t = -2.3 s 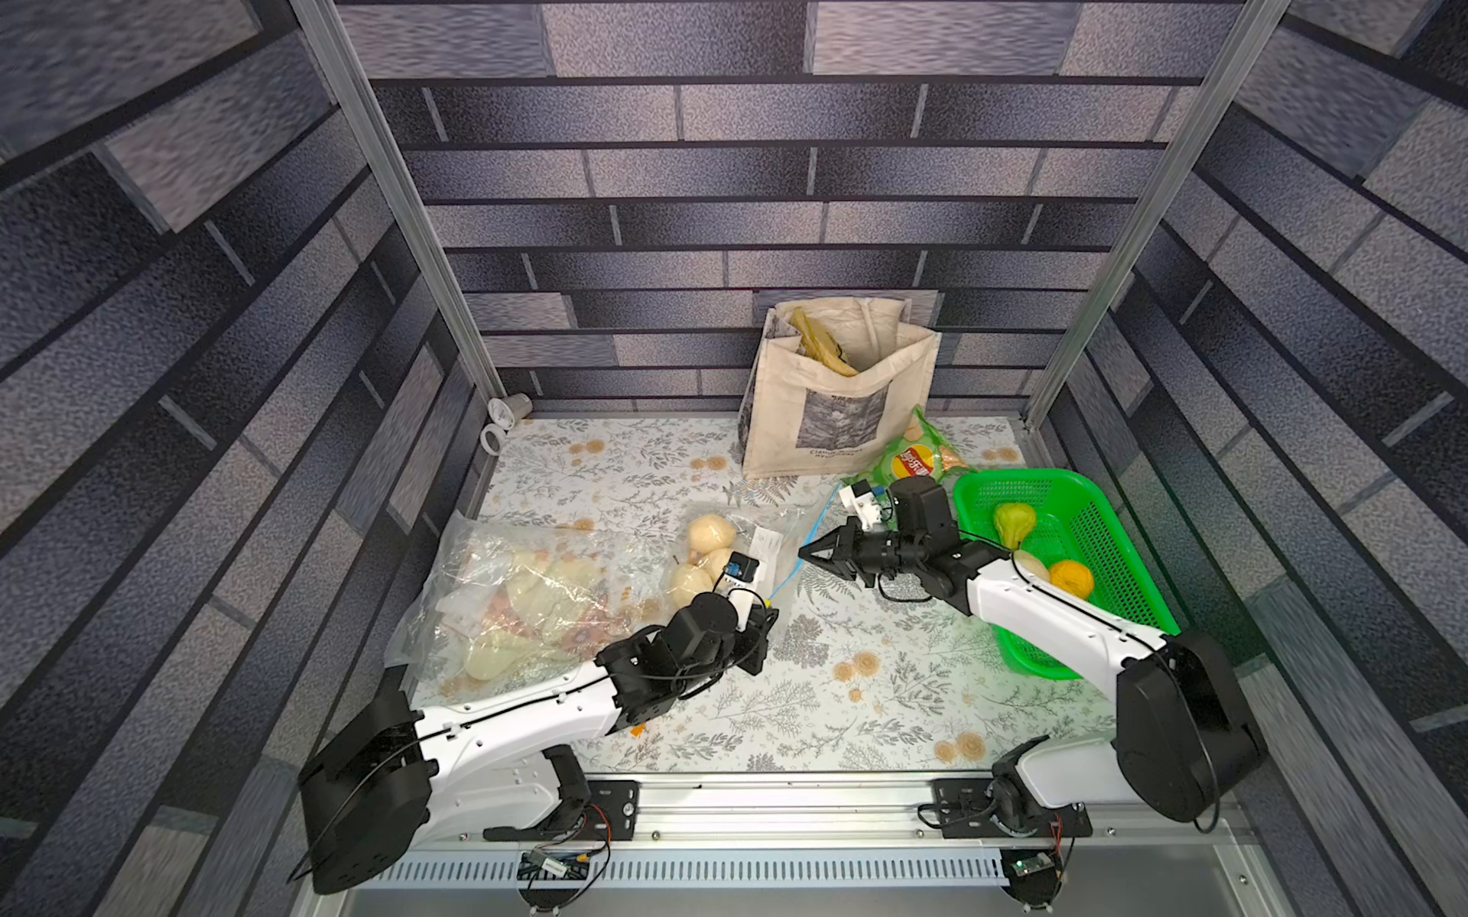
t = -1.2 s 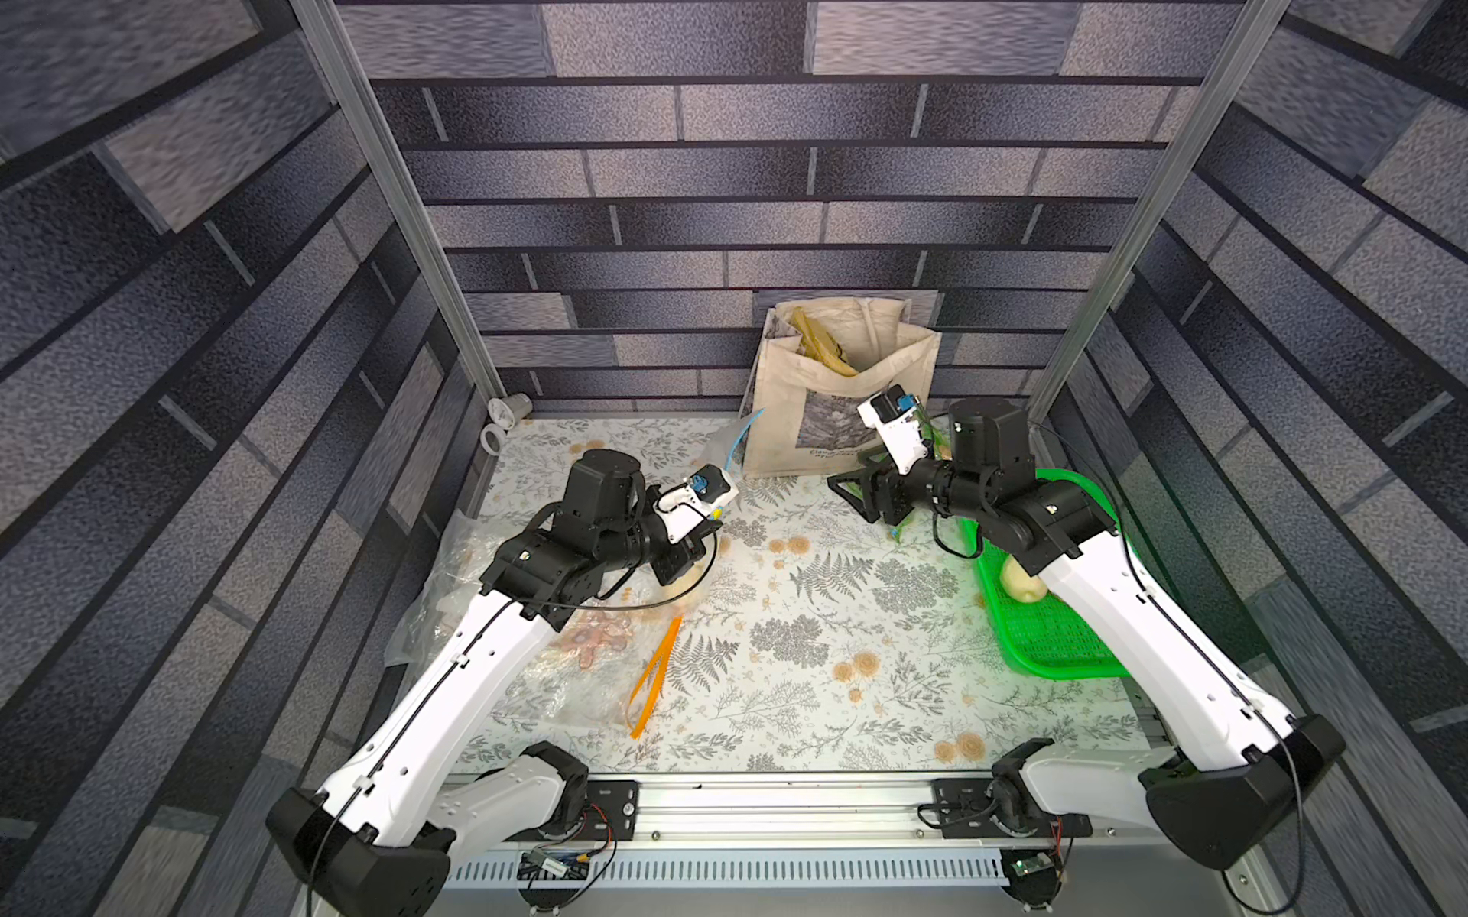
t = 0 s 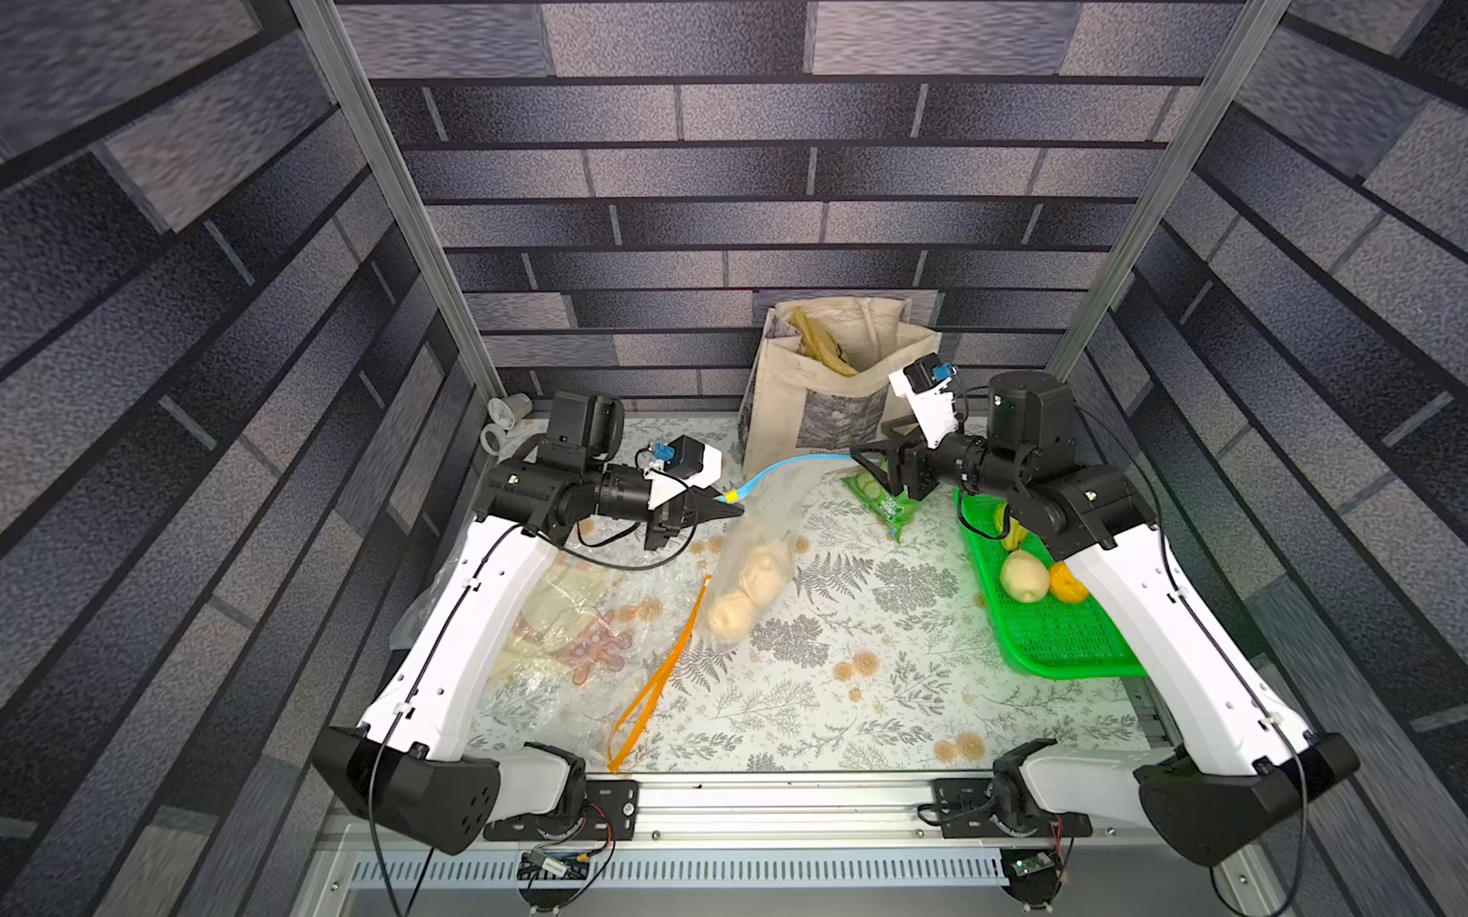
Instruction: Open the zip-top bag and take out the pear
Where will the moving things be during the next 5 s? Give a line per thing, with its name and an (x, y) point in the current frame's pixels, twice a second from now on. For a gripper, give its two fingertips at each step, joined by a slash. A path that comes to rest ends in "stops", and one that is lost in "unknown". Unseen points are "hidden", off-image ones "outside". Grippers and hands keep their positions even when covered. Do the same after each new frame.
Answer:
clear zip-top bag with blue zipper: (764, 536) (766, 572) (768, 608) (759, 614) (755, 605) (755, 601) (757, 601) (756, 602) (755, 596) (755, 560) (758, 514)
pale yellow pear: (732, 614) (732, 635) (732, 656) (727, 651) (725, 646) (723, 640) (723, 640) (721, 638) (719, 630) (713, 589) (697, 540)
pale yellow pear: (759, 585) (758, 617) (757, 649) (755, 644) (748, 640) (745, 633) (745, 633) (743, 633) (743, 628) (751, 598) (734, 557)
pale yellow pear: (771, 562) (773, 601) (775, 640) (775, 635) (771, 626) (768, 621) (768, 621) (768, 623) (772, 616) (784, 580) (769, 550)
robot's left gripper: (743, 509)/(743, 510) (740, 583)/(740, 584) (750, 596)/(750, 596) (749, 572)/(749, 573) (751, 553)/(751, 554) (753, 553)/(753, 553) (755, 554)/(755, 555) (755, 553)/(755, 554) (744, 550)/(744, 551) (697, 502)/(698, 502) (689, 452)/(690, 453)
robot's right gripper: (851, 451)/(880, 429) (817, 506)/(830, 483) (812, 569)/(809, 532) (776, 571)/(771, 549) (766, 574)/(759, 544) (755, 562)/(751, 542) (752, 562)/(749, 546) (748, 561)/(747, 556) (759, 560)/(759, 554) (831, 536)/(832, 531) (845, 457)/(847, 453)

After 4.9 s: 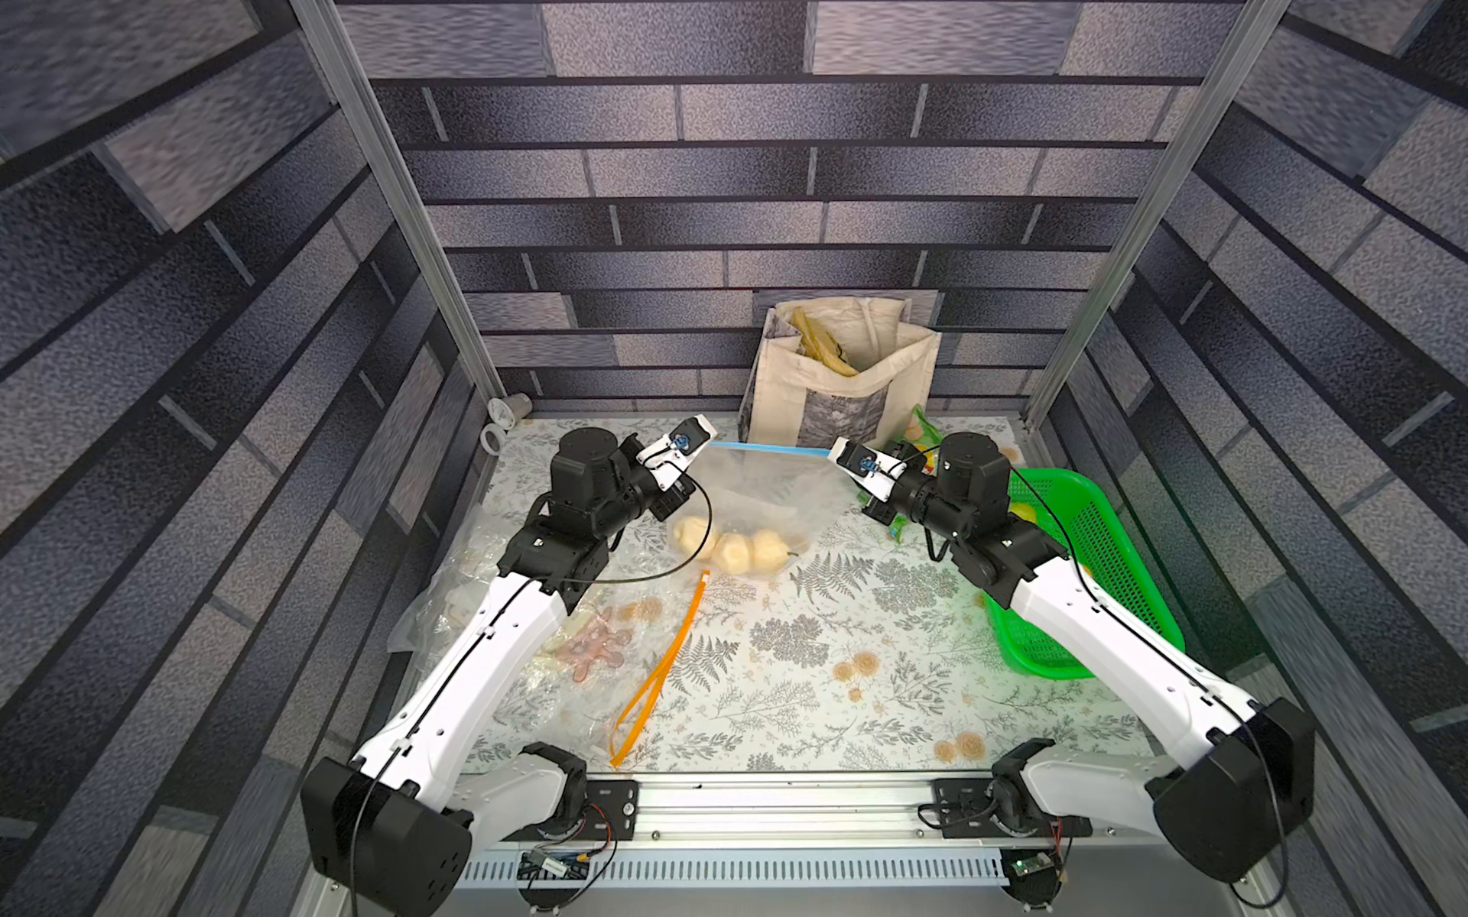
clear zip-top bag with blue zipper: (757, 507) (765, 540) (780, 551) (781, 554) (777, 562) (775, 564) (775, 564) (775, 563) (772, 561) (769, 557) (764, 549)
robot's left gripper: (693, 444)/(693, 445) (682, 519)/(682, 520) (713, 562)/(714, 563) (732, 591)/(732, 592) (738, 599)/(739, 599) (733, 602)/(733, 602) (731, 599)/(731, 600) (730, 598)/(729, 599) (724, 596)/(724, 596) (708, 582)/(708, 583) (671, 510)/(689, 547)
robot's right gripper: (840, 457)/(842, 453) (857, 516)/(863, 506) (866, 568)/(882, 534) (856, 600)/(864, 563) (875, 594)/(886, 557) (868, 594)/(877, 559) (862, 589)/(870, 564) (877, 585)/(887, 566) (875, 576)/(881, 563) (864, 569)/(864, 568) (839, 552)/(839, 552)

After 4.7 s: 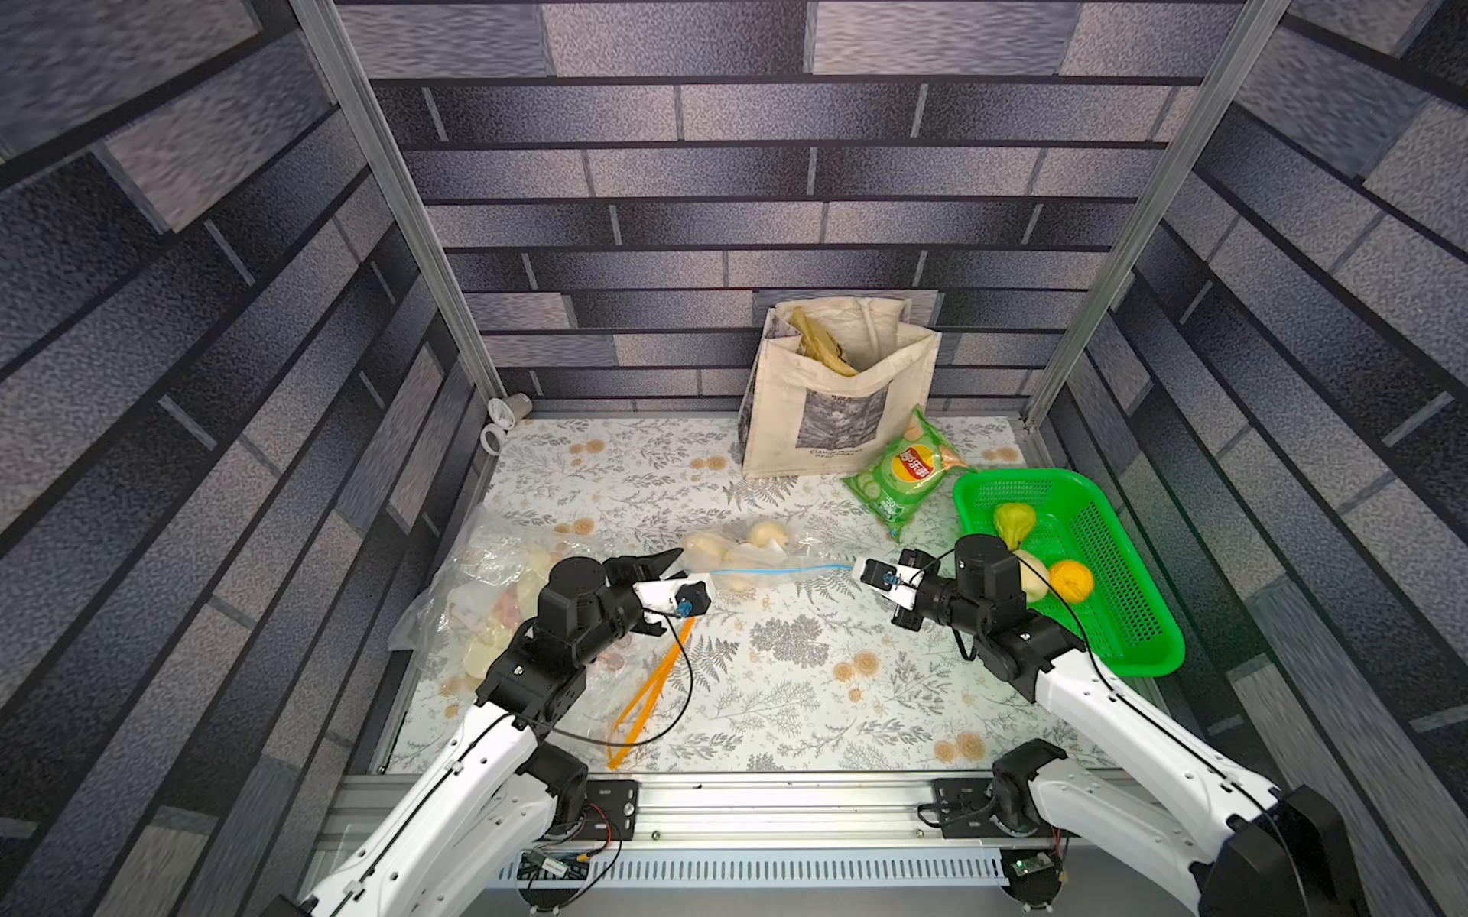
clear zip-top bag with blue zipper: (768, 555) (762, 546) (752, 552) (748, 561) (743, 569) (748, 565) (754, 561) (759, 557) (754, 505) (766, 502) (781, 519)
pale yellow pear: (704, 552) (702, 555) (709, 564) (709, 570) (709, 575) (708, 580) (707, 585) (707, 589) (714, 564) (720, 529) (720, 518)
pale yellow pear: (739, 573) (736, 569) (743, 580) (743, 583) (743, 587) (742, 595) (740, 602) (739, 610) (753, 565) (752, 529) (750, 519)
pale yellow pear: (768, 539) (768, 539) (780, 562) (780, 566) (780, 571) (780, 584) (780, 597) (780, 610) (785, 550) (773, 510) (767, 500)
robot's left gripper: (682, 552)/(688, 571) (691, 474)/(710, 519) (776, 490)/(780, 527) (819, 514)/(818, 535) (822, 528)/(821, 550) (823, 533)/(823, 538) (792, 524)/(792, 529) (682, 494)/(685, 498) (663, 460)/(666, 463) (673, 476)/(677, 480) (716, 553)/(719, 557)
robot's right gripper: (856, 572)/(856, 571) (833, 549)/(833, 549) (814, 532)/(814, 531) (815, 541)/(815, 541) (815, 542)/(815, 541) (815, 543)/(815, 542) (813, 533)/(814, 532) (850, 505)/(850, 504) (842, 452)/(843, 452) (838, 435)/(839, 433) (856, 516)/(871, 494)

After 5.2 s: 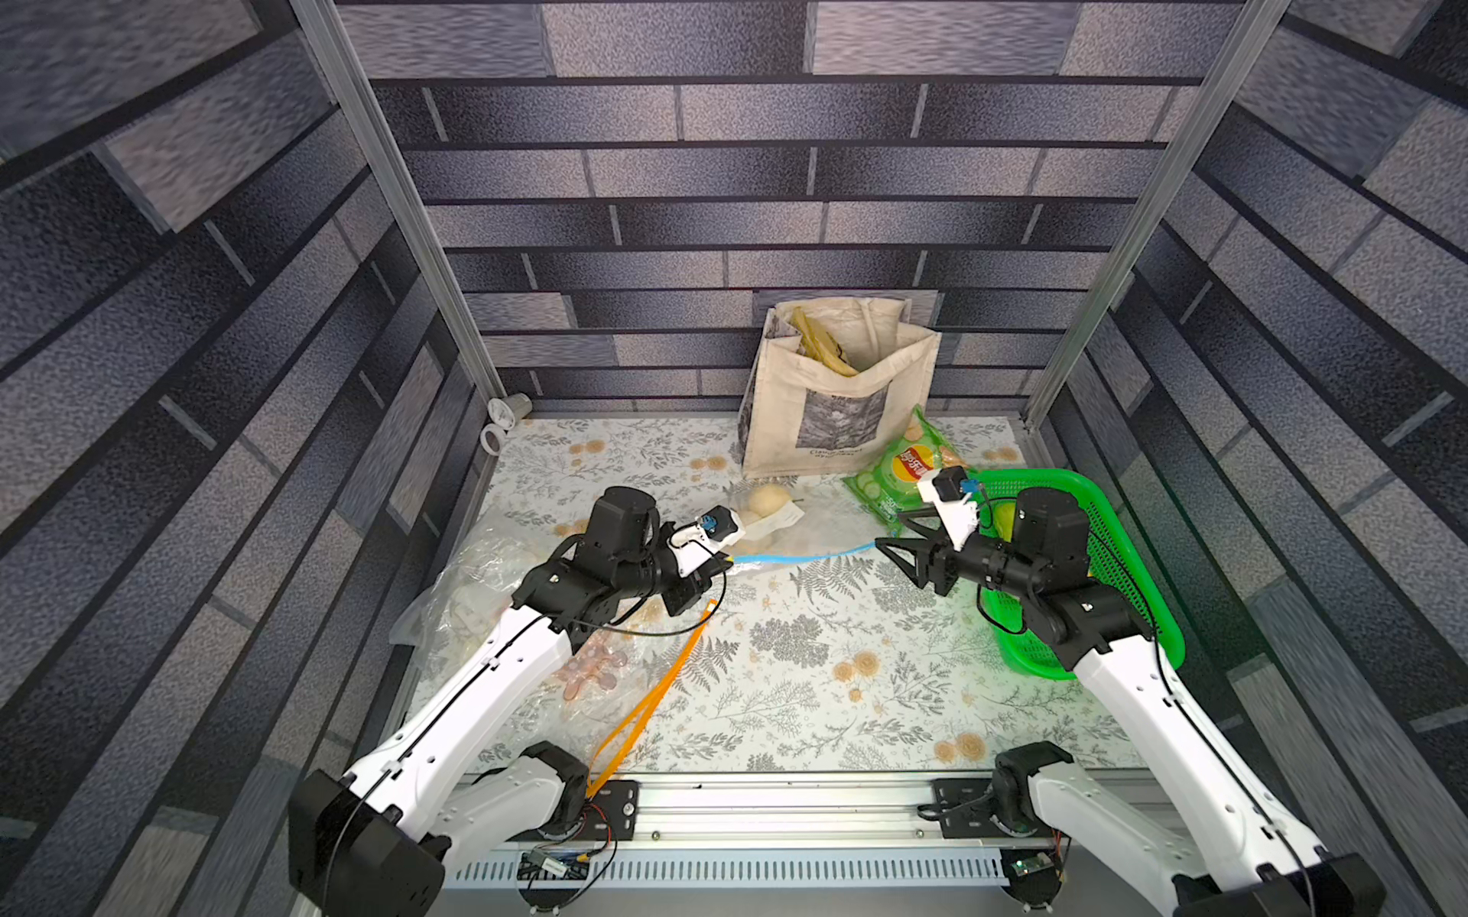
clear zip-top bag with blue zipper: (787, 525) (794, 585) (796, 594) (794, 603) (796, 626) (796, 626) (796, 626) (796, 626) (796, 620) (796, 613) (796, 605)
pale yellow pear: (718, 520) (723, 552) (725, 555) (727, 557) (727, 559) hidden (727, 559) (727, 558) hidden hidden hidden
pale yellow pear: (750, 520) (759, 552) (762, 557) (763, 561) (766, 566) hidden hidden (764, 564) hidden hidden hidden
pale yellow pear: (768, 502) (780, 527) (782, 530) (784, 533) (787, 536) (787, 536) (787, 536) (789, 538) (787, 536) (785, 533) hidden
robot's left gripper: (728, 560)/(730, 565) (771, 648)/(770, 653) (772, 650)/(771, 655) (780, 660)/(772, 684) (738, 567)/(751, 624) (795, 594)/(812, 623) (779, 613)/(805, 647) (780, 630)/(807, 661) (799, 638)/(813, 655) (809, 617)/(809, 617) (803, 591)/(804, 591)
robot's right gripper: (876, 540)/(896, 517) (879, 609)/(894, 579) (871, 629)/(876, 588) (858, 646)/(867, 608) (860, 598)/(885, 590) (890, 602)/(914, 610) (896, 621)/(923, 633) (887, 627)/(914, 640) (888, 627)/(914, 641) (890, 642)/(911, 655) (877, 634)/(892, 651)

